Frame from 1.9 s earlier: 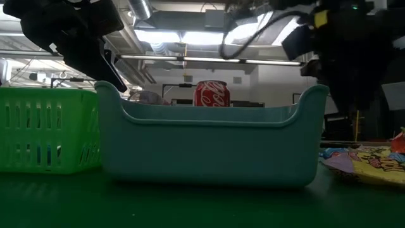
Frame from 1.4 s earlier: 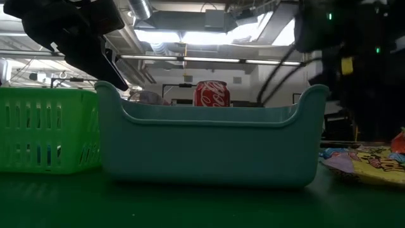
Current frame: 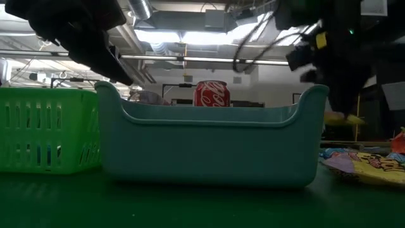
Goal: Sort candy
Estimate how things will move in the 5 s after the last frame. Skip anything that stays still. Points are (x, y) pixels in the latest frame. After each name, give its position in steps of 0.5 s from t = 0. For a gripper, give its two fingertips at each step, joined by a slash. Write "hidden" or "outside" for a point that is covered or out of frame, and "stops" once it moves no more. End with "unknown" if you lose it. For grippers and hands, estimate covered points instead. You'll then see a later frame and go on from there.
small yellow snack packet: (342, 119) (262, 65) (205, 58) (173, 67) (170, 81) hidden hidden hidden hidden hidden hidden
robot's left gripper: (131, 83)/(128, 81) (133, 82)/(129, 79) (133, 82)/(130, 79) (133, 81)/(130, 79) (133, 81)/(130, 78) (133, 81)/(130, 78) (135, 78)/(132, 75) (137, 76)/(134, 73) stops
robot's right gripper: (343, 116)/(343, 116) (269, 61)/(269, 61) (190, 40)/(190, 40) (169, 62)/(169, 62) (167, 77)/(168, 77) (167, 77)/(171, 76) (234, 45)/(233, 48) (311, 66)/(310, 71) (338, 119)/(339, 121) (349, 141)/(350, 140) (356, 153)/(357, 150)

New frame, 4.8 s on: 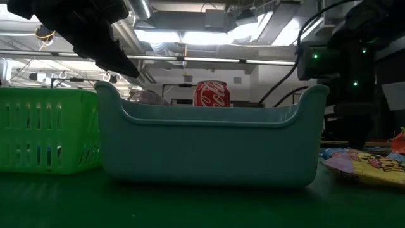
dark snack packet: hidden hidden (326, 146) (324, 146) (324, 146) hidden hidden hidden hidden hidden (263, 16)
robot's right gripper: (356, 151)/(356, 148) (356, 152)/(356, 152) (335, 131)/(335, 133) (316, 91)/(315, 92) (324, 101)/(325, 105) (320, 138)/(326, 134) (324, 153)/(328, 148) (329, 152)/(329, 152) (330, 139)/(330, 139) (305, 90)/(305, 90) outside

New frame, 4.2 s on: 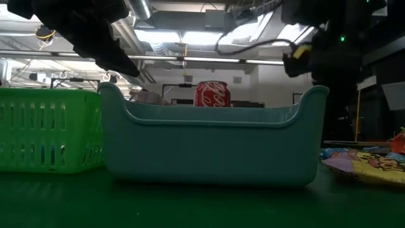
dark snack packet: hidden hidden (265, 19) (274, 47) hidden hidden hidden hidden hidden hidden hidden
robot's right gripper: (327, 126)/(327, 126) (281, 40)/(281, 40) outside outside outside/(289, 14) (337, 65)/(330, 78) (369, 105)/(366, 104) (372, 107)/(367, 106) (404, 128)/(397, 127) (398, 142)/(391, 140) outside/(399, 146)

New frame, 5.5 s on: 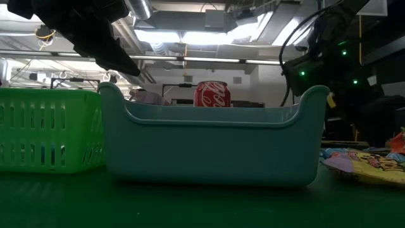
thin pale candy packet: (377, 149) (377, 149) (377, 149) (372, 145) (347, 120) (286, 81) (235, 53) hidden hidden hidden hidden
robot's left gripper: (139, 73)/(136, 70) (139, 73)/(135, 69) (139, 73)/(135, 69) (139, 73)/(135, 69) (139, 73)/(135, 69) (152, 52)/(150, 46) (164, 24)/(162, 15) (170, 6)/outside outside outside outside
robot's right gripper: (385, 143)/(378, 141) (379, 146)/(370, 145) (380, 153)/(371, 151) (379, 152)/(373, 151) (346, 123)/(343, 124) (278, 70)/(276, 76) (200, 8)/(198, 15) outside outside outside outside

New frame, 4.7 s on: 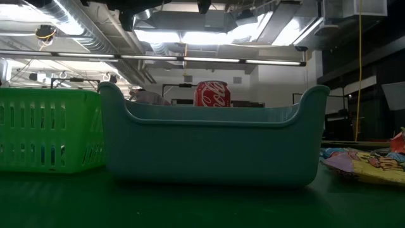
robot's left gripper: outside outside (124, 9)/(124, 9) (33, 29)/(33, 29) (68, 51)/(55, 35) (71, 54)/(53, 32) (71, 54)/(53, 32) (78, 51)/(62, 30) (86, 53)/(73, 34) (103, 56)/(95, 40) (130, 26)/(123, 12)
robot's right gripper: outside outside outside outside/(264, 24) (318, 63)/(303, 74) (323, 121)/(314, 125) (333, 144)/(323, 144) (339, 157)/(328, 155) (335, 156)/(331, 155) (315, 105)/(310, 107) (215, 2)/(214, 9)

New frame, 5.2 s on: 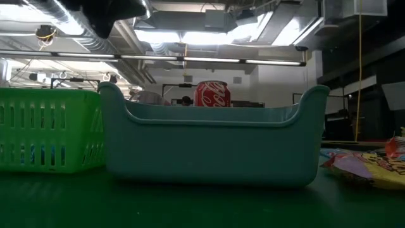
robot's left gripper: (144, 11)/outside outside outside outside outside outside (102, 50)/(102, 50) (24, 60)/(23, 59) (32, 98)/(8, 83) (57, 95)/(38, 79) (67, 96)/(51, 81)
robot's right gripper: outside outside outside outside outside outside (207, 15)/(205, 30) (277, 70)/(272, 78) (338, 87)/(328, 85) (392, 125)/(383, 122) (394, 155)/(391, 150)

